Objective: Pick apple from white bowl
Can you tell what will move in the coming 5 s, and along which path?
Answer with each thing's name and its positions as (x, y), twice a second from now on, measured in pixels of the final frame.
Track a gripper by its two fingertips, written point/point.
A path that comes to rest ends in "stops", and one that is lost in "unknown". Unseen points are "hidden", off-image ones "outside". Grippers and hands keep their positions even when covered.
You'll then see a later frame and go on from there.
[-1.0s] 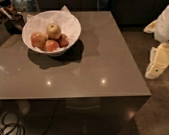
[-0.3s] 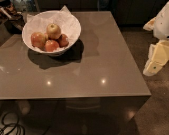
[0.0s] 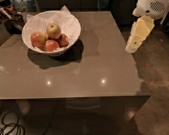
robot gripper: (129, 51)/(133, 14) (124, 48)/(128, 11) (110, 39)/(116, 5) (102, 35)/(108, 3) (94, 32)/(101, 1) (81, 31)/(86, 1) (70, 30)/(74, 1) (67, 29)/(71, 1) (62, 28)/(66, 1) (59, 26)/(63, 2) (57, 26)/(61, 3)

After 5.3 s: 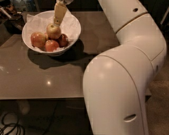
yellow-red apple: (54, 31) (54, 31) (54, 31) (54, 31) (54, 31) (54, 31) (54, 31) (54, 31) (54, 31) (53, 32) (52, 27)
robot gripper: (56, 25)/(59, 3) (54, 27)/(57, 6) (53, 30)/(56, 10) (52, 33)/(55, 13) (52, 35)/(55, 16) (52, 37)/(55, 18) (51, 38)/(55, 19) (51, 39)/(55, 21) (50, 40)/(54, 24) (50, 39)/(54, 26) (48, 34)/(52, 23)

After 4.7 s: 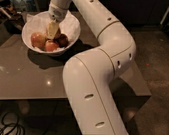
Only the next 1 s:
yellow-red apple: (53, 32) (51, 25) (48, 18)
robot gripper: (50, 39)/(54, 27) (48, 32)/(51, 20) (45, 26)/(49, 14)

